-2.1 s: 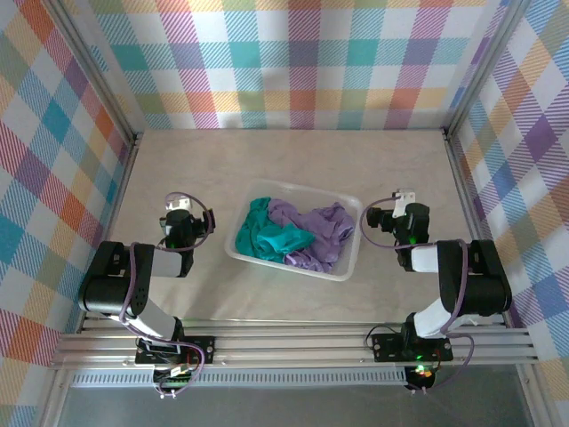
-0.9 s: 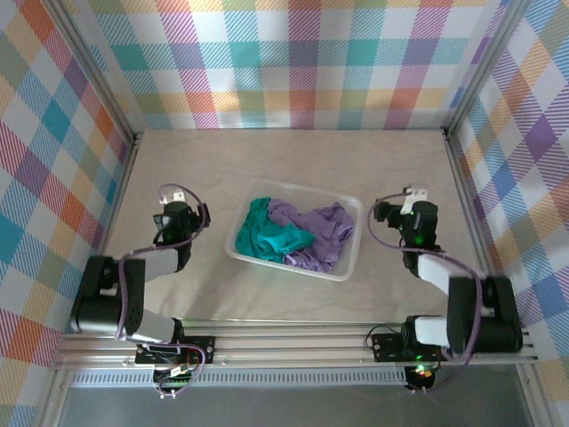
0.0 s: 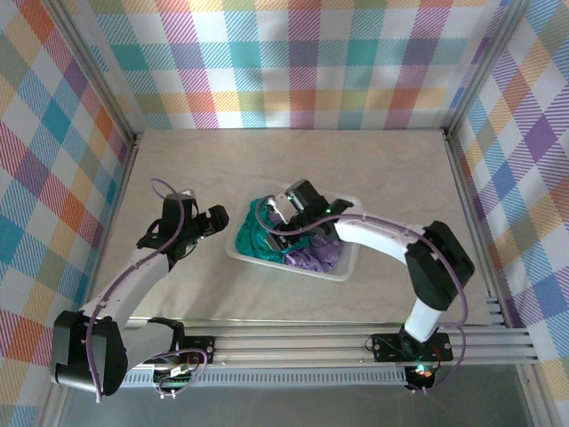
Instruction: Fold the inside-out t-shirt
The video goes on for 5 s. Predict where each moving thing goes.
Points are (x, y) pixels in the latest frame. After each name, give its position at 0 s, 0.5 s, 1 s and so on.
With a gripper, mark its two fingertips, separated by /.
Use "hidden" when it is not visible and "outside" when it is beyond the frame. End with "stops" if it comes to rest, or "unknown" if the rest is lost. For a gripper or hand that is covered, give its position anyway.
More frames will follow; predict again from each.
teal t-shirt: (269, 234) (310, 204) (352, 175) (401, 155) (397, 162) (357, 171) (336, 179) (321, 183) (306, 187) (300, 207) (300, 219)
white plastic basket: (294, 230) (295, 224) (296, 219) (292, 206) (216, 175) (160, 162) (150, 160) (147, 157) (145, 155) stops
purple garment: (314, 234) (310, 230) (306, 226) (298, 212) (222, 173) (166, 157) (156, 155) (153, 154) stops
robot's left gripper: (195, 225)/(221, 214) (199, 226)/(225, 216) (218, 222)/(239, 219) (235, 204)/(240, 204) (157, 196)/(161, 193) (133, 202)/(135, 197) (125, 200)/(128, 186) (116, 204)/(122, 173) (143, 182)/(163, 158) (209, 216)/(233, 206) (210, 234)/(236, 225)
robot's right gripper: (270, 240)/(282, 228) (290, 176)/(290, 175) (372, 124)/(372, 124) (459, 67)/(459, 67) (415, 98)/(416, 98) (377, 107)/(378, 107) (354, 114)/(354, 114) (323, 108)/(323, 108) (321, 82)/(322, 82) (328, 191)/(349, 189) (312, 289)/(332, 279)

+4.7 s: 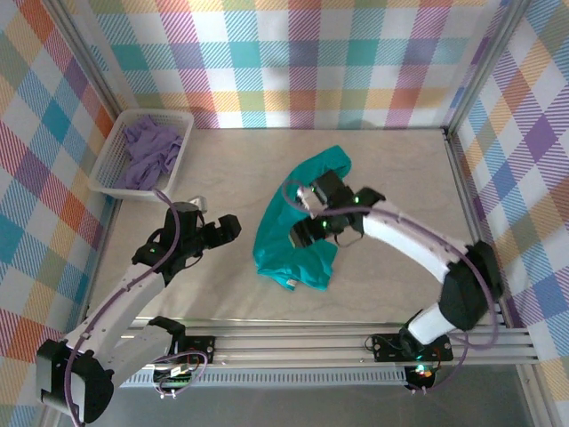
teal t-shirt: (300, 219) (300, 219) (296, 216) (302, 212) (306, 210) (310, 206) (315, 203) (312, 192) (298, 169) (296, 191) (294, 205)
robot's left gripper: (210, 232)/(235, 223) (210, 234)/(236, 226) (230, 245)/(252, 243) (248, 251)/(271, 260) (256, 247)/(277, 256) (262, 260)/(279, 265) (271, 259)/(280, 261) (262, 224)/(263, 224) (161, 124)/(162, 124) (189, 117)/(190, 117) (218, 165)/(238, 164)
robot's right gripper: (298, 237)/(317, 227) (315, 288)/(324, 283) (296, 197)/(296, 197) (327, 149)/(327, 149) (346, 145)/(346, 145) (353, 128)/(353, 128) (353, 128)/(353, 128) (372, 121)/(372, 121) (439, 92)/(439, 92) (410, 96)/(410, 96) (361, 154)/(375, 156)

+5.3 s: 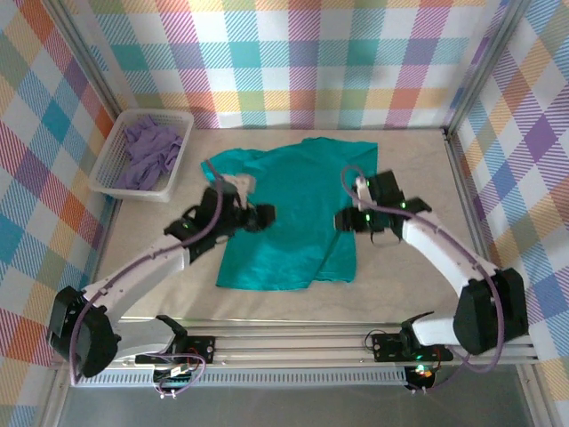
teal t-shirt: (293, 210) (293, 209) (297, 206) (297, 206) (297, 206) (298, 205) (297, 205) (298, 205) (301, 205) (309, 209) (312, 208)
robot's left gripper: (252, 207)/(271, 209) (270, 248)/(287, 256) (299, 262)/(309, 279) (318, 275)/(323, 289) (323, 268)/(323, 268) (316, 248)/(316, 248) (296, 205)/(296, 205) (299, 200)/(299, 201) (310, 201)/(310, 201) (339, 188)/(339, 189) (300, 184)/(300, 184)
robot's right gripper: (339, 222)/(354, 222) (350, 274)/(351, 274) (358, 240)/(358, 240) (358, 239)/(358, 239) (360, 237)/(360, 237) (363, 221)/(378, 226) (301, 274)/(307, 265) (297, 233)/(302, 228) (298, 216)/(305, 212) (297, 209)/(308, 204) (314, 211)/(326, 207)

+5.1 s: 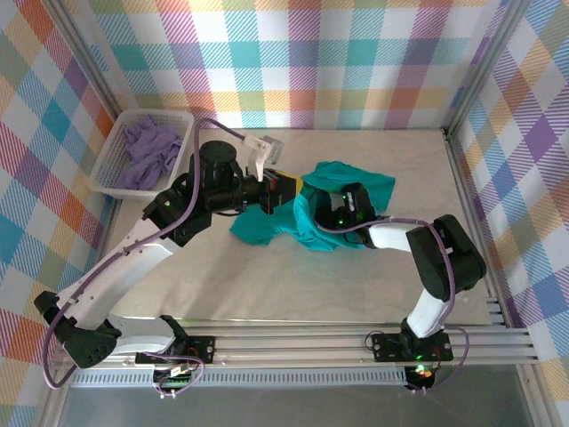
teal t-shirt: (313, 208) (309, 205) (305, 209) (293, 204) (291, 211) (292, 221) (293, 230) (299, 233) (304, 236) (307, 239) (298, 241)
robot's left gripper: (301, 182)/(301, 183) (319, 158)/(319, 158) (334, 140)/(334, 140) (260, 120)/(261, 120) (220, 183)/(220, 183) (220, 210)/(221, 210) (251, 192)/(268, 193) (263, 191)/(264, 191) (228, 224)/(248, 219) (272, 217)/(283, 218) (224, 160)/(224, 160)
robot's right gripper: (314, 212)/(326, 207) (315, 211)/(332, 205) (312, 216)/(331, 209) (316, 222)/(316, 222) (303, 198)/(303, 198) (298, 180)/(298, 180) (298, 193)/(298, 193) (318, 165)/(318, 165) (317, 192)/(317, 192) (320, 203)/(320, 203) (331, 184)/(331, 184)

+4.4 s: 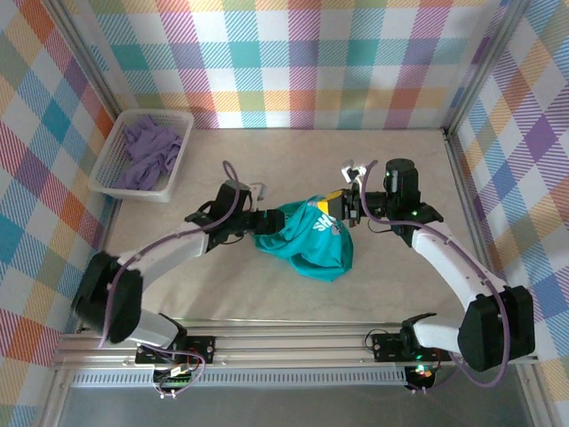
teal t-shirt: (309, 238) (300, 240) (291, 242) (292, 244) (294, 247) (295, 245) (296, 244) stops
robot's left gripper: (263, 219)/(282, 219) (230, 164)/(230, 164) (218, 237)/(229, 231) (243, 245)/(259, 242) (255, 220)/(256, 220) (256, 213)/(257, 213) (245, 198)/(261, 198) (289, 234)/(298, 238) (292, 200)/(292, 200) (283, 193)/(283, 193) (280, 189)/(280, 188)
robot's right gripper: (319, 204)/(319, 204) (331, 175)/(331, 175) (313, 251)/(313, 251) (304, 273)/(304, 273) (300, 249)/(311, 238) (293, 238)/(293, 238) (296, 191)/(296, 191) (290, 192)/(290, 191) (299, 250)/(312, 239) (313, 218)/(313, 218) (310, 236)/(310, 236)

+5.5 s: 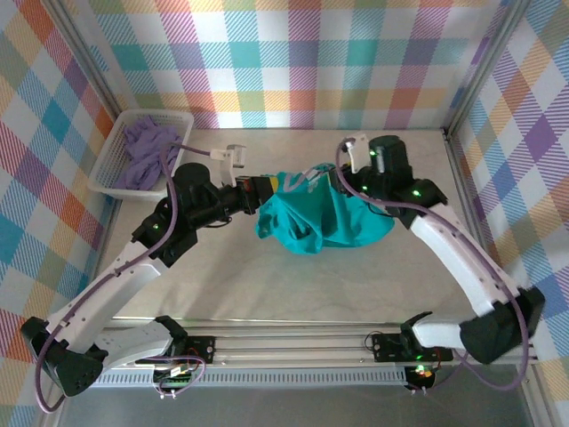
teal t-shirt: (320, 212) (300, 228) (300, 230) (300, 235) (302, 236) (300, 235) (297, 231) stops
robot's left gripper: (277, 181)/(277, 181) (281, 183)/(281, 183) (272, 180)/(272, 180) (252, 211)/(268, 211) (287, 235)/(298, 241) (301, 217)/(301, 217) (292, 215)/(292, 215) (290, 215)/(290, 215) (287, 205)/(287, 205) (287, 205)/(287, 205) (275, 199)/(278, 197)
robot's right gripper: (333, 173)/(344, 167) (299, 251)/(311, 235) (300, 228)/(300, 228) (305, 222)/(305, 222) (306, 223)/(306, 223) (322, 217)/(328, 214) (304, 246)/(317, 234) (313, 233)/(313, 233) (329, 223)/(341, 217) (291, 246)/(303, 234) (297, 240)/(297, 240)

